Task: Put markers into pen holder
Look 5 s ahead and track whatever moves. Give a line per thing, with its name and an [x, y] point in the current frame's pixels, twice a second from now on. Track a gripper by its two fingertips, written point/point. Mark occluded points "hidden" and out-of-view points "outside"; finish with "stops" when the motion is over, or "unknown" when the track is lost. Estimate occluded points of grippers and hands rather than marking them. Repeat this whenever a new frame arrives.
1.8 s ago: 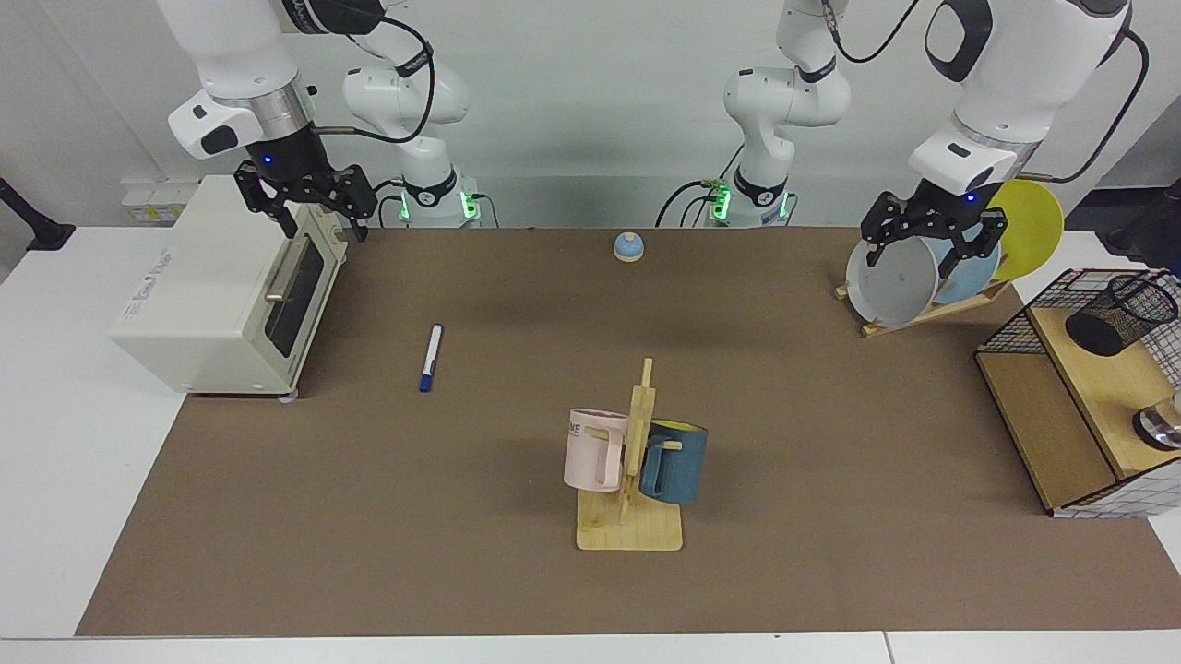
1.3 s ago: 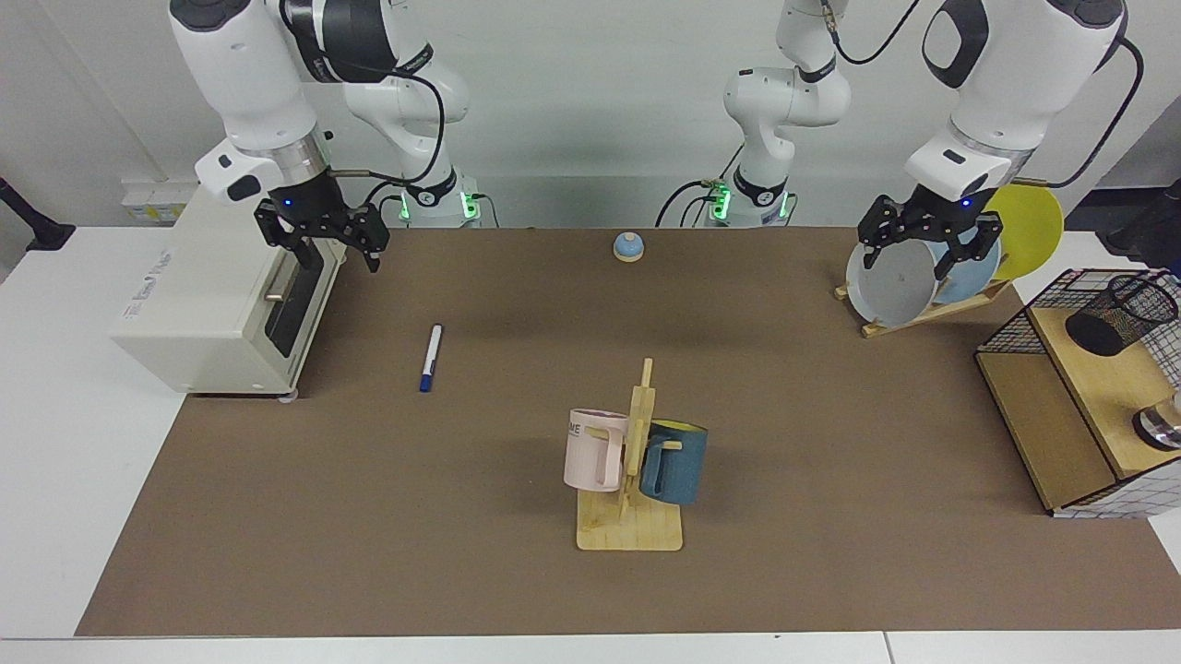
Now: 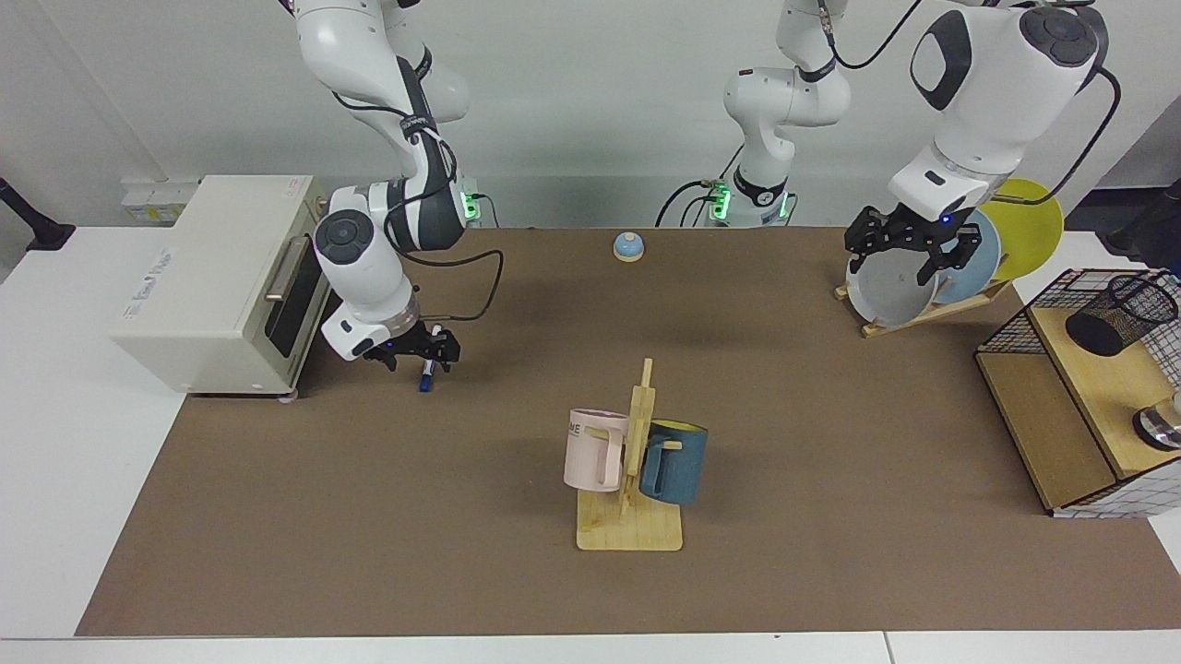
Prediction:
white marker with blue cap: [430, 358] [430, 358] [430, 358] [436, 360] [467, 340] [537, 318] [649, 292] [676, 279] [685, 269] stops
robot's left gripper: [854, 270]/[918, 281] [853, 270]/[916, 281] [853, 270]/[916, 281] [842, 266]/[904, 289] [826, 255]/[874, 298] [791, 249]/[828, 298] [739, 242]/[772, 290] [694, 236]/[724, 282] [688, 244]/[713, 283] [695, 254]/[714, 283] [698, 261]/[703, 270]
robot's right gripper: [405, 376]/[452, 377] [411, 376]/[443, 378] [424, 377]/[433, 378] [436, 369]/[444, 372] [494, 341]/[501, 345] [572, 321]/[576, 328] [630, 298]/[632, 306] [651, 287]/[654, 294] [664, 276]/[667, 283] stops

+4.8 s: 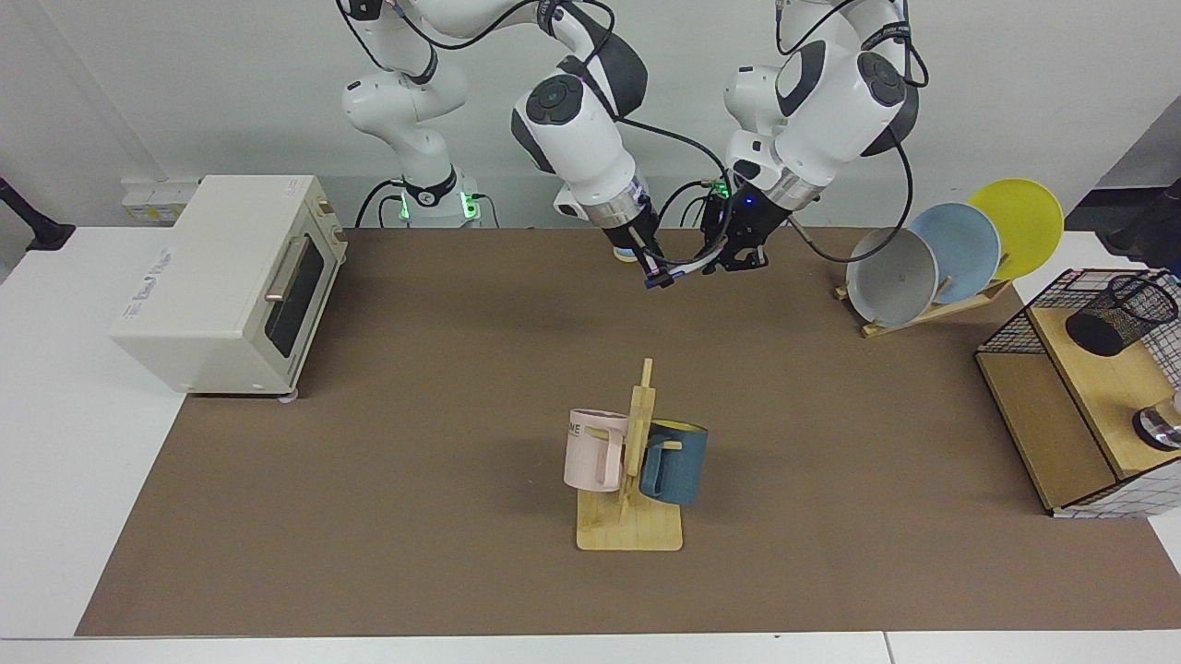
white marker with blue cap: [688, 267] [691, 270] [702, 275] [739, 286] [812, 299] [923, 307] [1048, 306] [1147, 292] [1170, 283] [1153, 305] [1120, 310]
robot's left gripper: [698, 262]/[705, 273] [701, 263]/[707, 272] [714, 268]/[720, 276] [749, 278]/[756, 286] [822, 289]/[830, 296] [939, 287]/[948, 294] [1078, 284]/[1088, 291] outside outside outside [1159, 253]/outside
robot's right gripper: [665, 277]/[668, 284] [663, 271]/[671, 286] [594, 256]/[627, 287] [459, 278]/[512, 288] [371, 282]/[433, 277] [347, 278]/[411, 274] [338, 278]/[402, 275] stops

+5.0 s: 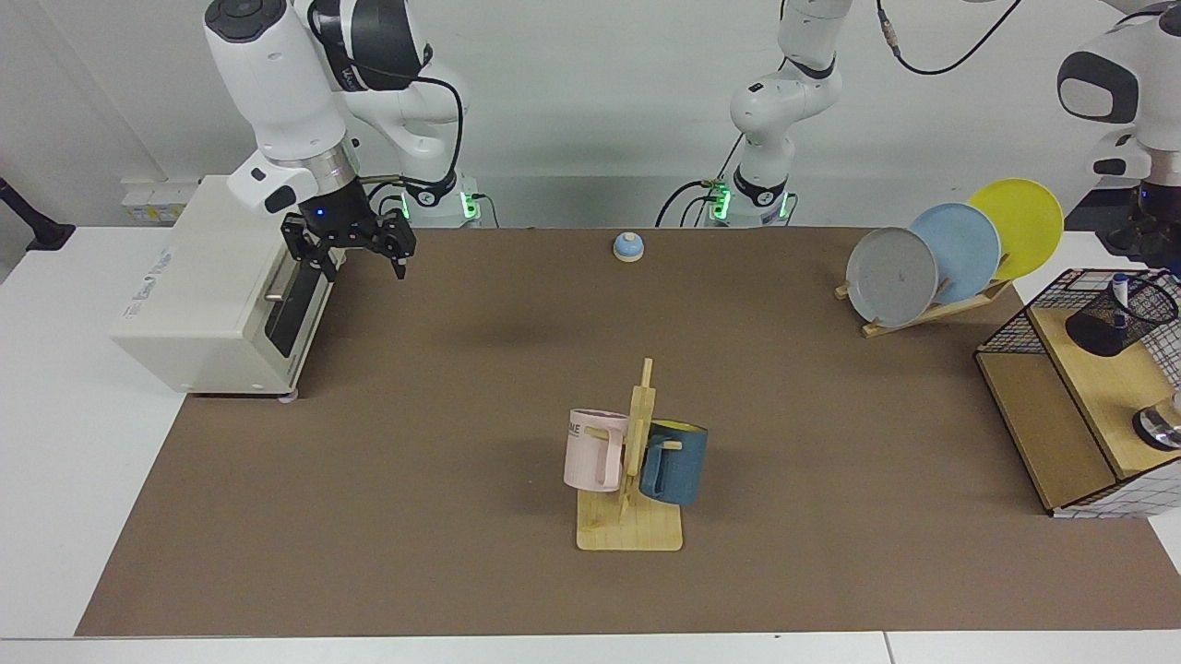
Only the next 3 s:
robot's left gripper: [1163, 252]/outside [1014, 281]/[1083, 310] [908, 288]/[978, 303] [868, 270]/[935, 273] [854, 260]/[920, 264] stops

